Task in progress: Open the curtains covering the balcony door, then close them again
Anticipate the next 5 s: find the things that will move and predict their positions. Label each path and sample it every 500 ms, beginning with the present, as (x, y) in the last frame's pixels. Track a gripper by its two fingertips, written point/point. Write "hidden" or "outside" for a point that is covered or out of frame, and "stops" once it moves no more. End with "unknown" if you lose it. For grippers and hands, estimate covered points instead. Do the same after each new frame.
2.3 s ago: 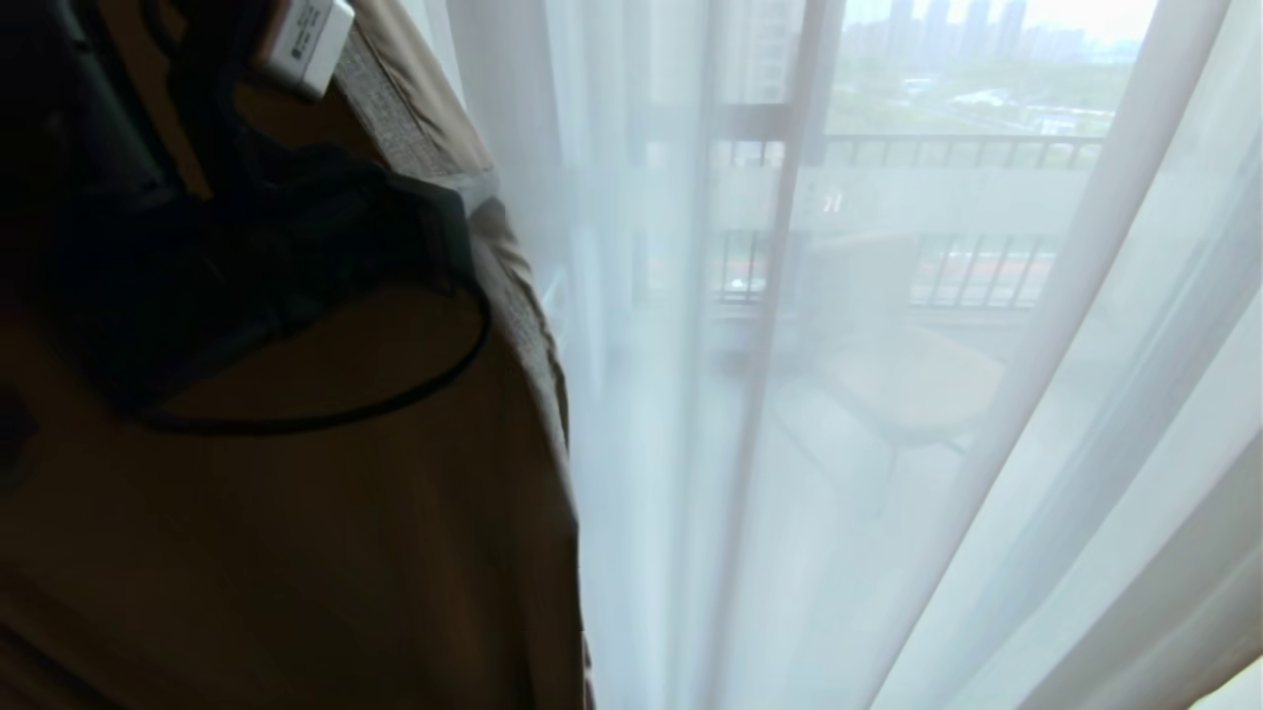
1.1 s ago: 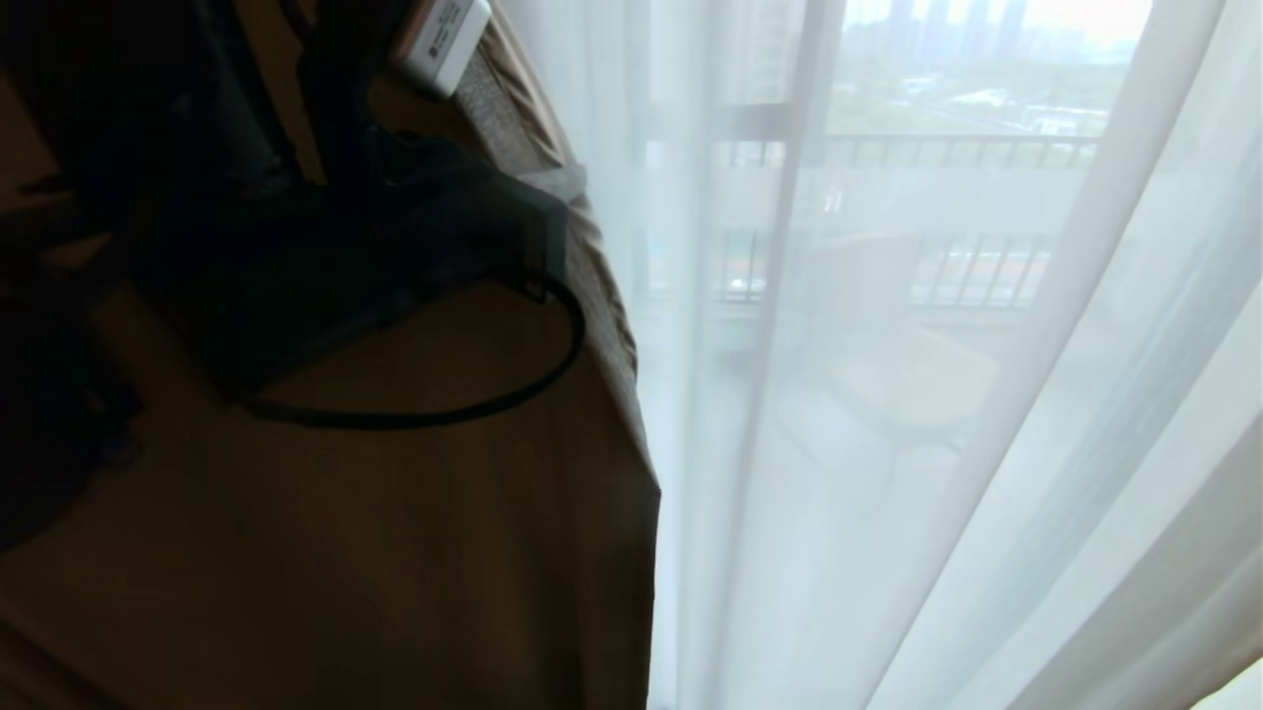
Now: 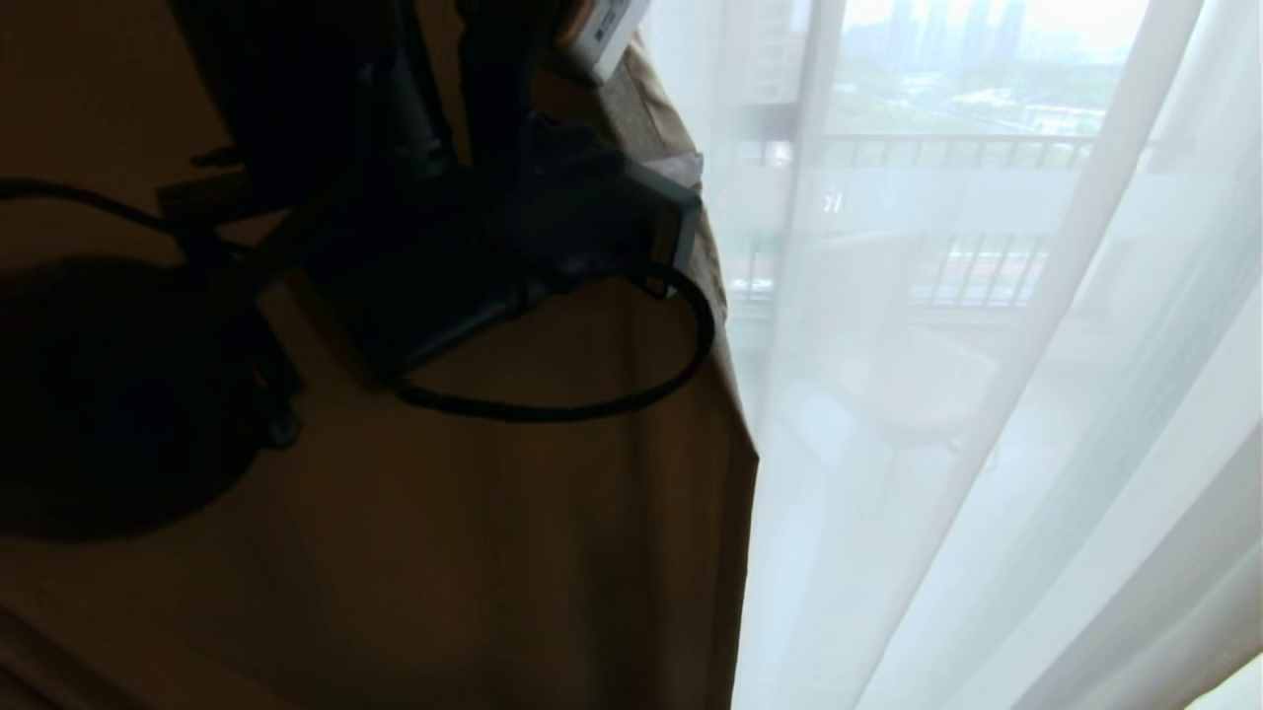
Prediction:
brown curtain: (361, 363) (370, 361) (379, 357) (346, 374) (314, 391) (268, 421) (168, 507) (109, 554) (98, 560) (101, 598) (78, 634)
robot's left gripper: (717, 182)/(722, 185) (743, 192)/(748, 195) (777, 198)/(783, 201) (787, 207)/(793, 211) (683, 156)/(689, 159) (363, 76)/(369, 77) (7, 159)/(12, 158) outside outside/(8, 199) outside outside

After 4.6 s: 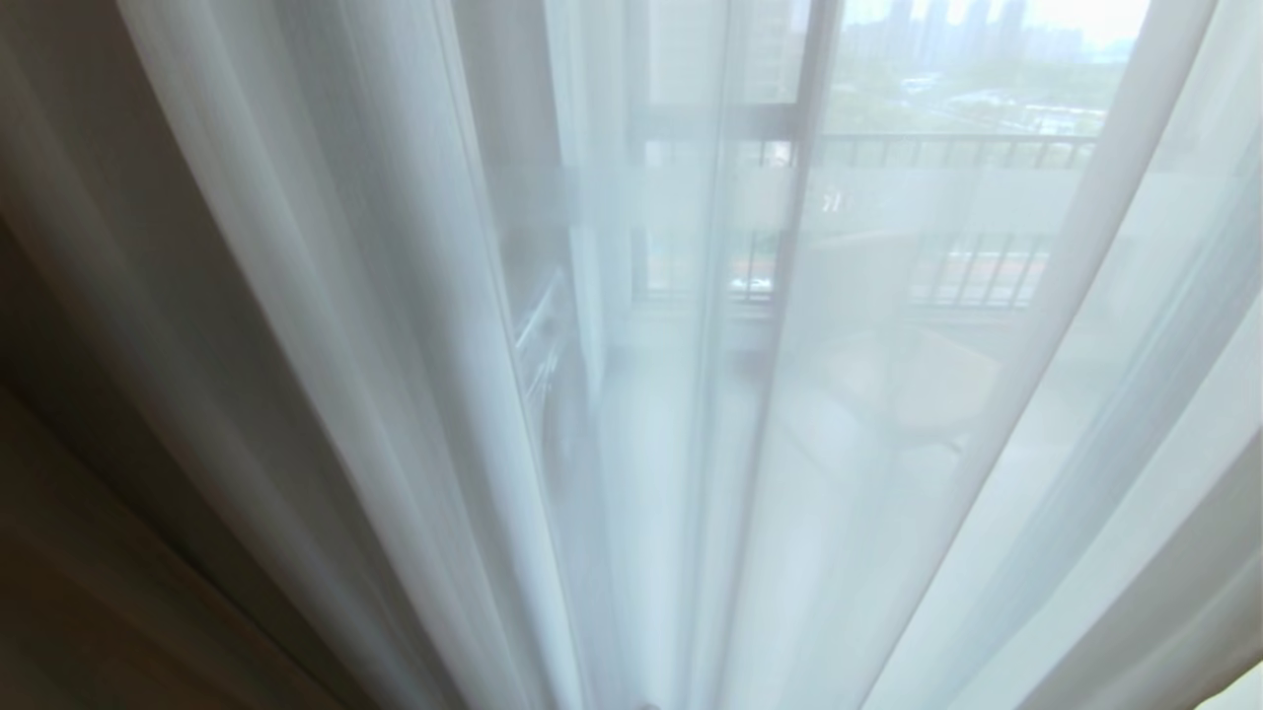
brown curtain: (103, 607) (71, 641) (79, 623) stops
robot's left gripper: outside outside outside outside (46, 675)/(50, 676) outside outside outside (15, 700)/(17, 702) outside outside

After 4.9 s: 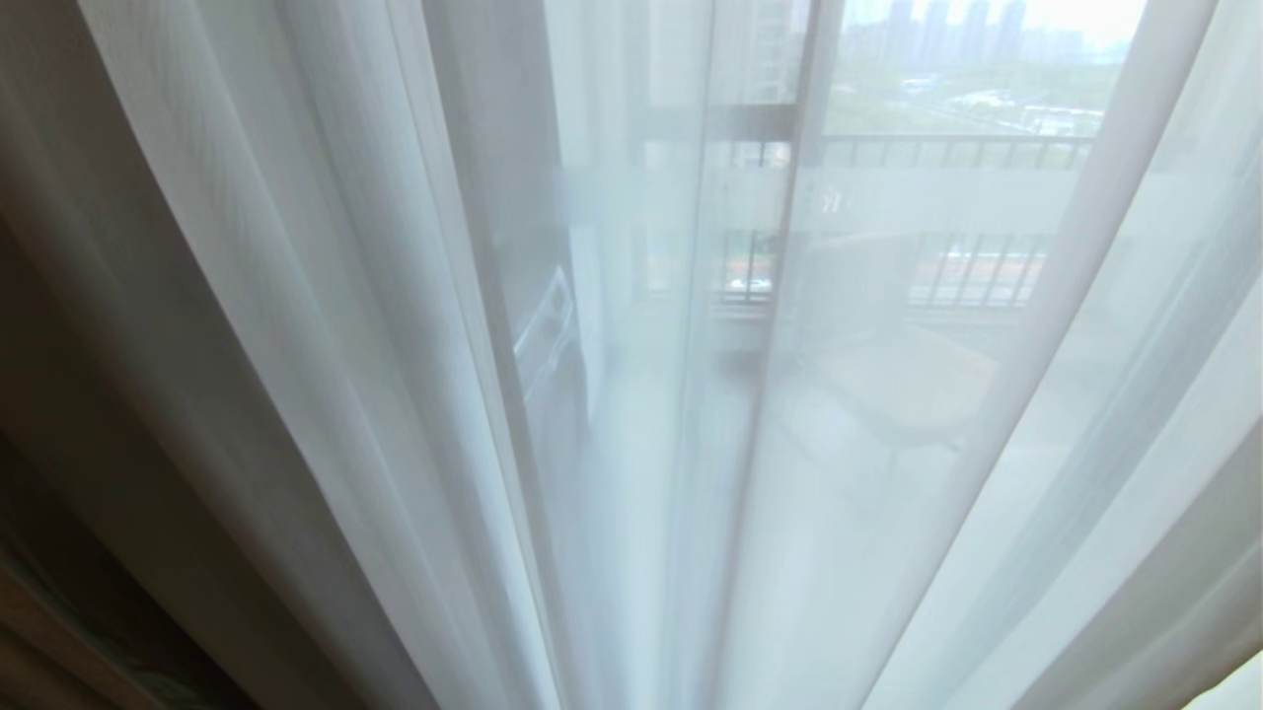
brown curtain: (79, 627) (79, 627) (79, 627) (79, 627) (79, 627) (79, 627) (79, 627) (82, 623) (86, 615) (91, 608) (111, 568)

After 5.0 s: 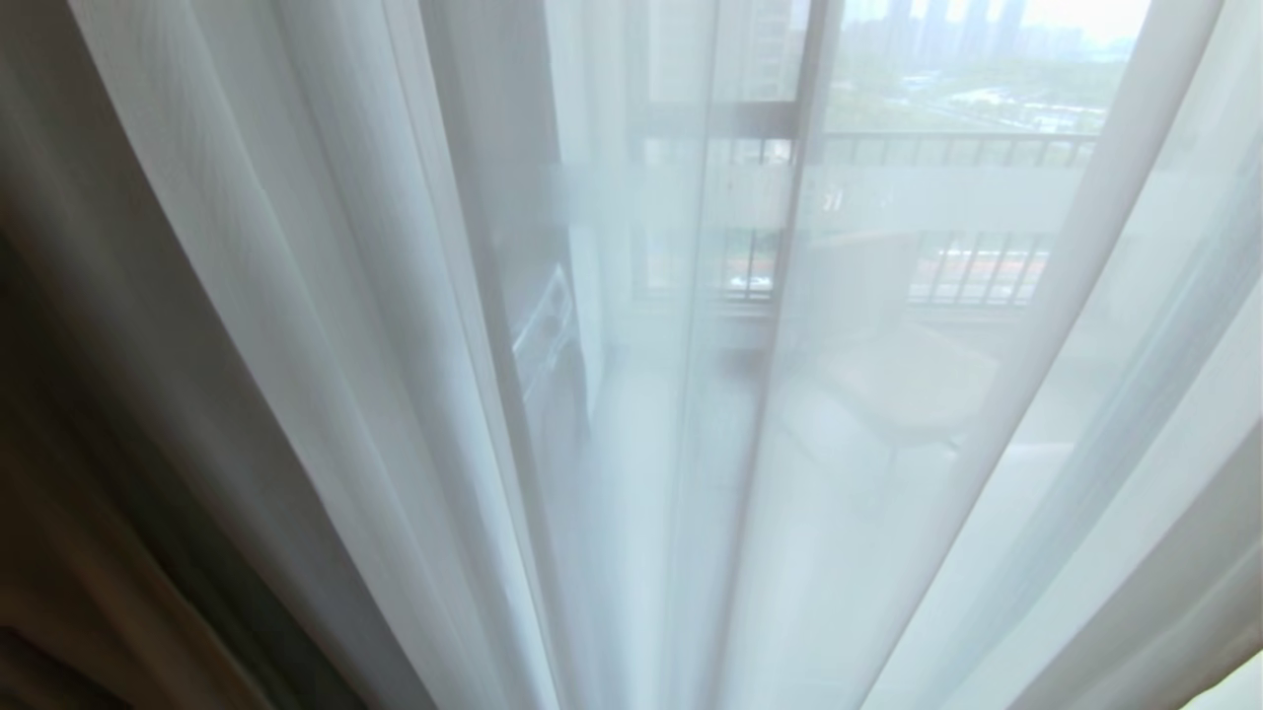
brown curtain: (111, 568) (118, 513) (128, 475) (155, 431) (182, 412) (214, 391) (246, 381) (277, 374) (308, 367) (332, 363) (357, 358)
robot's left gripper: outside outside (45, 25)/(49, 22) outside outside outside outside outside outside outside outside

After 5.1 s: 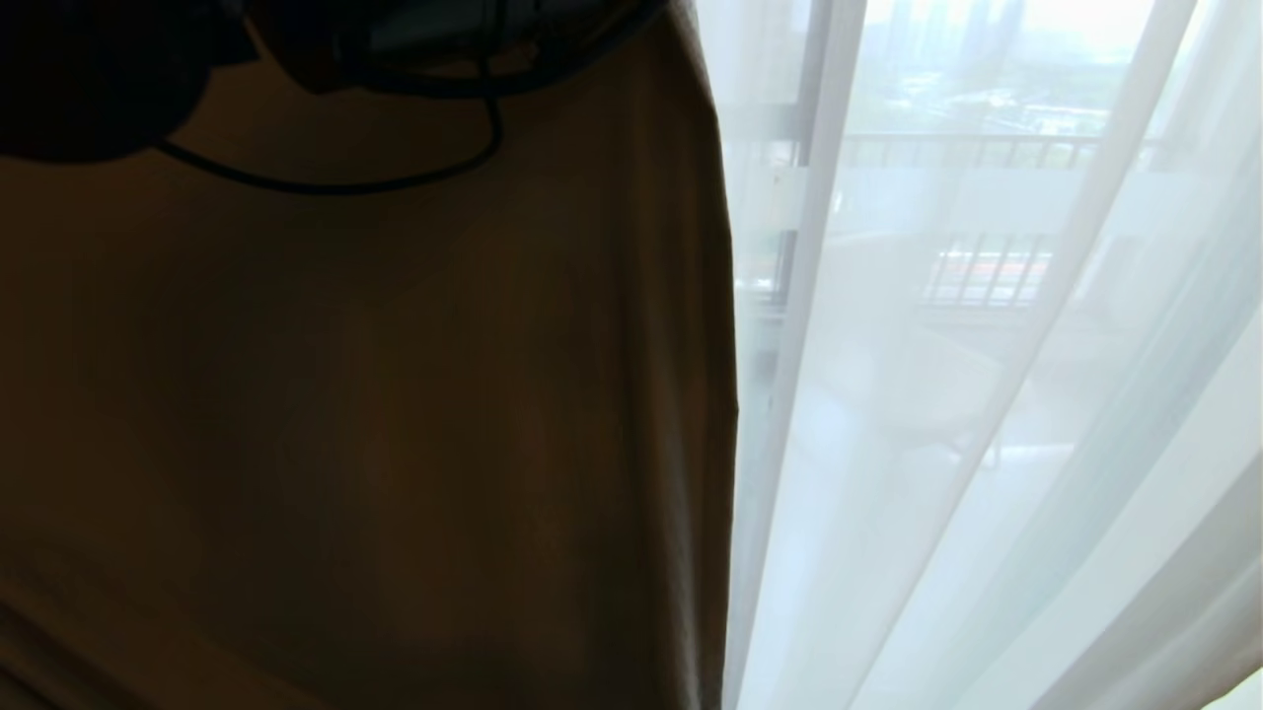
brown curtain: (363, 357) (384, 353) (403, 349) (412, 347) (364, 362) (262, 405) (171, 497) (133, 541) (124, 547) (110, 571) (79, 621)
robot's left gripper: outside outside outside outside (728, 41)/(733, 38) (419, 99)/(422, 97) (110, 179)/(114, 177) (28, 199)/(33, 197) (17, 216)/(62, 196) outside/(60, 225) outside/(53, 332)

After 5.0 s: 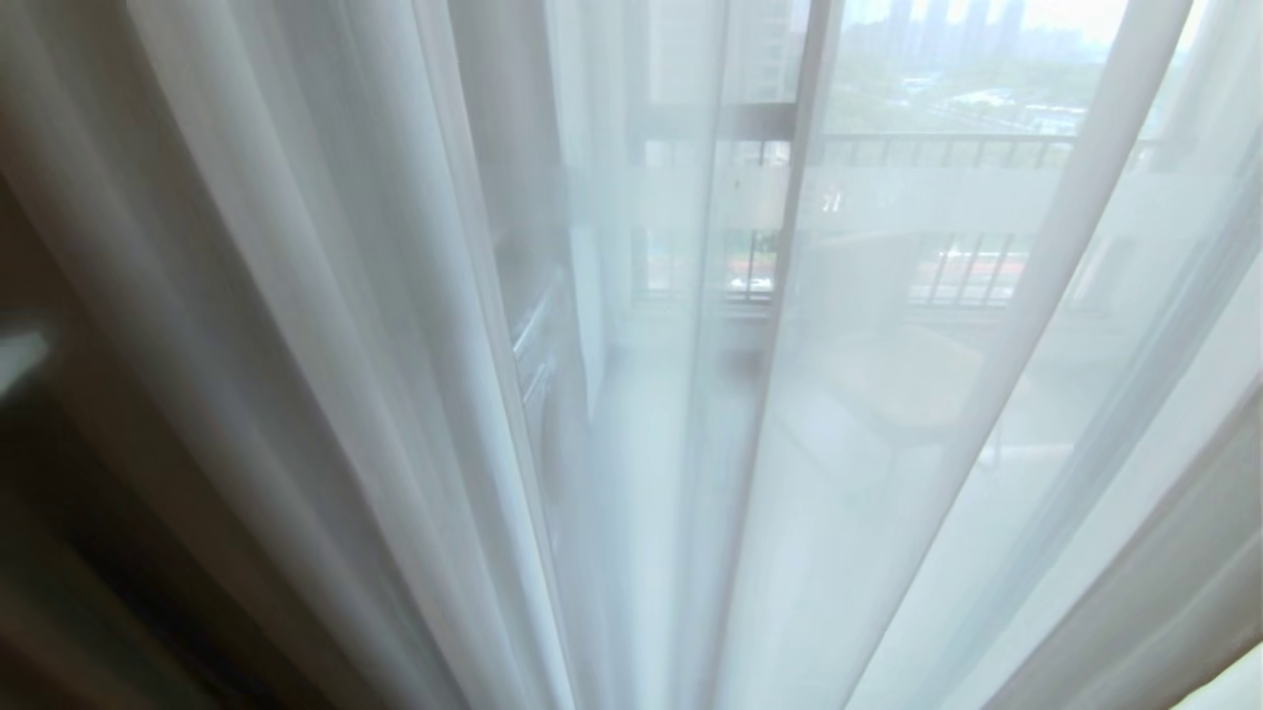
robot's left gripper: outside/(53, 332) (64, 645)/(193, 662) outside outside outside outside outside outside outside outside outside

